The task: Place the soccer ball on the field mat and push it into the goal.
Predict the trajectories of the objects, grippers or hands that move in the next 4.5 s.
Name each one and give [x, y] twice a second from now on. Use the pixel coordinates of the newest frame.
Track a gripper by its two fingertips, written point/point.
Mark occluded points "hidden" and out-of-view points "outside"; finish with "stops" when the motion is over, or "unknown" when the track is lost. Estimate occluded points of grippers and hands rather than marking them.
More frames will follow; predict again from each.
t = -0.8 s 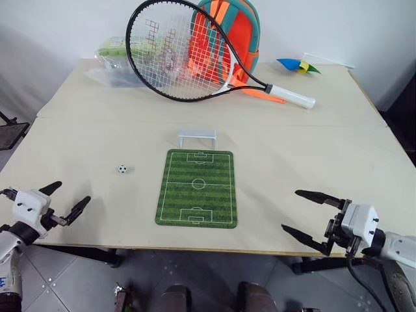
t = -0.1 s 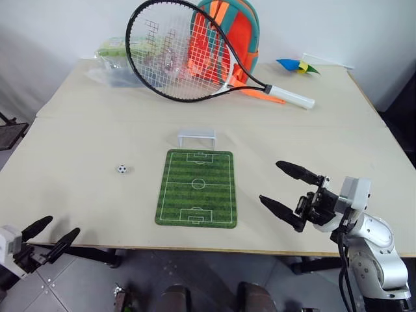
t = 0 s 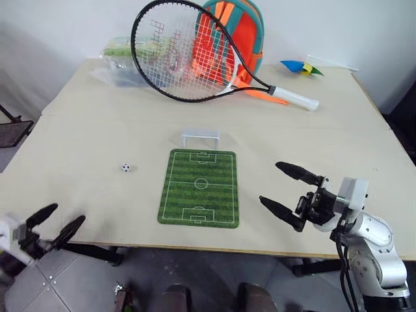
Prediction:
small black-and-white soccer ball: [125, 168] [119, 170] [134, 180] [163, 196] [192, 211] [196, 215] [194, 217] [193, 220] hidden hidden
left gripper: [57, 205]/[84, 216] [99, 175]/[122, 185] [135, 173]/[151, 183] [165, 189]/[175, 200] [196, 206]/[199, 217] [196, 217]/[198, 228] [187, 231]/[188, 241] [177, 246]/[178, 255] [188, 219]/[190, 225] [200, 169]/[202, 172]
right gripper: [276, 164]/[259, 196] [277, 167]/[261, 199] [284, 175]/[268, 207] [294, 187]/[279, 221] [304, 199]/[291, 234] [303, 199]/[291, 235] [300, 198]/[288, 234] [296, 196]/[285, 233] [297, 197]/[283, 232] [299, 198]/[282, 231]

